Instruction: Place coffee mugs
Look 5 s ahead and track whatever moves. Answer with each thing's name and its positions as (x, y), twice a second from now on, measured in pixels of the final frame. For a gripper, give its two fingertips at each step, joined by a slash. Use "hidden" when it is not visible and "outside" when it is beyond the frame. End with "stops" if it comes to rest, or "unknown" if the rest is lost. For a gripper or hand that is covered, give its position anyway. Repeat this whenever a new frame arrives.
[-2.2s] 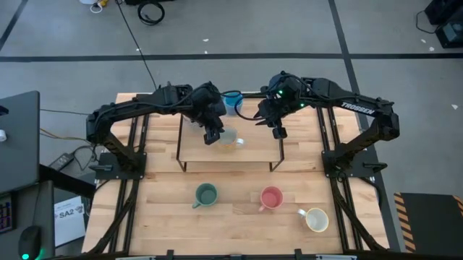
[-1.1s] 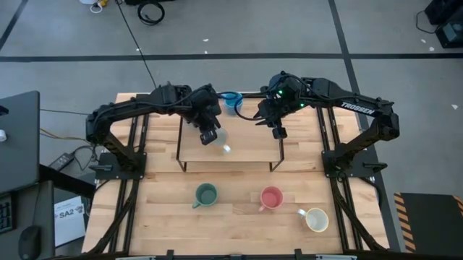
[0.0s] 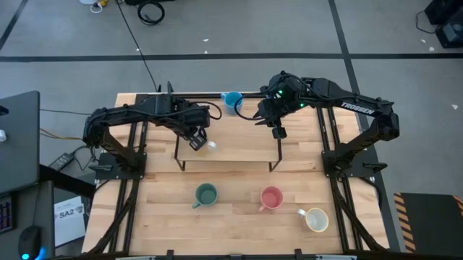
white mug with orange rim: (200, 141) (197, 140) (195, 139) stops
robot's left gripper: (190, 131)/(190, 131) (187, 130)/(188, 130) (187, 130)/(188, 130) (187, 129)/(188, 131) (186, 128)/(189, 132) (185, 127)/(190, 133) (184, 127)/(189, 132) (183, 117)/(187, 123) (188, 93)/(191, 99) (184, 81)/(188, 87) (184, 81)/(188, 87)
robot's right gripper: (255, 125)/(254, 119) (255, 125)/(254, 119) (255, 125)/(254, 119) (255, 125)/(254, 119) (255, 125)/(254, 119) (255, 125)/(254, 119) (255, 125)/(254, 119) (256, 119)/(255, 113) (276, 95)/(277, 90) (288, 92)/(289, 87) (281, 83)/(283, 79)

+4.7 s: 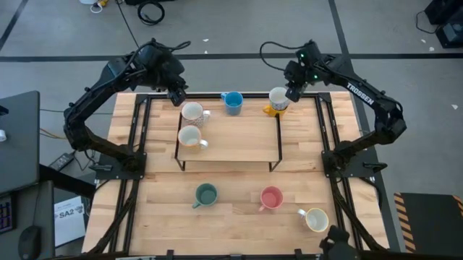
white mug with blue pattern: (279, 99) (279, 99) (279, 99) (279, 99) (281, 100) (275, 94) (268, 88) (257, 94) (243, 107) (229, 121) (229, 122)
robot's right gripper: (285, 85)/(287, 81) (284, 84)/(286, 80) (284, 86)/(287, 82) (283, 93)/(286, 89) (285, 91)/(285, 91) (285, 87)/(285, 87) (282, 75)/(282, 74) (259, 87)/(259, 87) (241, 107)/(241, 107) (235, 111)/(235, 110) (234, 111)/(235, 110)

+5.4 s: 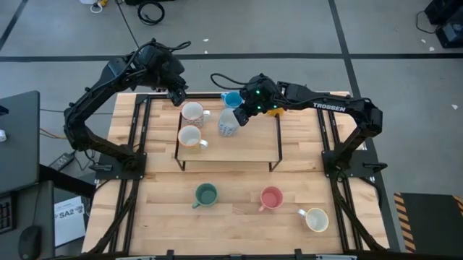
white mug with blue pattern: (229, 122) (230, 123) (230, 123) (230, 123) (227, 124) (224, 125) (224, 125) (223, 125) (218, 124) stops
robot's right gripper: (233, 112)/(234, 111) (230, 114)/(233, 111) (241, 100)/(243, 96) (249, 114)/(251, 109) (246, 121)/(248, 116) (238, 119)/(240, 114) (244, 122)/(244, 116) (237, 130)/(238, 124) (228, 129)/(229, 123) (228, 127)/(229, 121) (239, 105)/(240, 100)

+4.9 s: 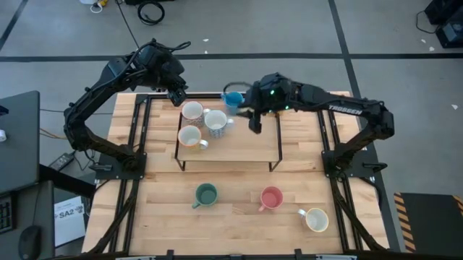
blue mug: (233, 103) (233, 103) (233, 103) (233, 103) (234, 103) (236, 104) (238, 102) (244, 95) (253, 93) (254, 116) (250, 127)
robot's right gripper: (236, 113)/(237, 108) (248, 80)/(250, 75) (242, 87)/(245, 84) (240, 95)/(243, 91) (239, 98)/(242, 95) (240, 99)/(242, 97) (241, 97)/(242, 97) (250, 80)/(250, 80) (260, 76)/(260, 75) (254, 108)/(254, 107) (248, 117)/(248, 116)

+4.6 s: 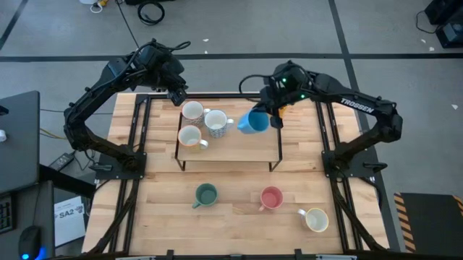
blue mug: (253, 122) (250, 128) (249, 128) (248, 128) (248, 128) (248, 128) (247, 127) (244, 124) (242, 122) stops
robot's right gripper: (253, 111)/(253, 110) (248, 118)/(247, 117) (247, 118)/(247, 116) (245, 116)/(245, 113) (249, 112)/(249, 107) (269, 140)/(269, 137) (264, 141)/(264, 140) (257, 130)/(257, 129) (255, 121)/(255, 120) (262, 108)/(263, 107) (285, 85)/(286, 83)

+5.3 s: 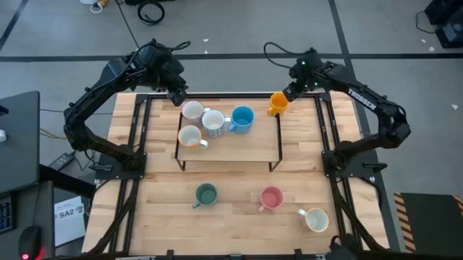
yellow mug: (279, 104) (279, 104) (279, 105) (277, 98) (274, 91) (269, 103) (268, 116) (268, 118) stops
robot's right gripper: (289, 88)/(294, 85) (286, 98)/(290, 95) (284, 105)/(287, 103) (287, 95)/(287, 94) (286, 76)/(286, 76) (274, 97)/(275, 96) (274, 109)/(274, 109) (273, 112)/(273, 112) (272, 114)/(273, 113) (269, 114)/(271, 112) (268, 115)/(272, 112)

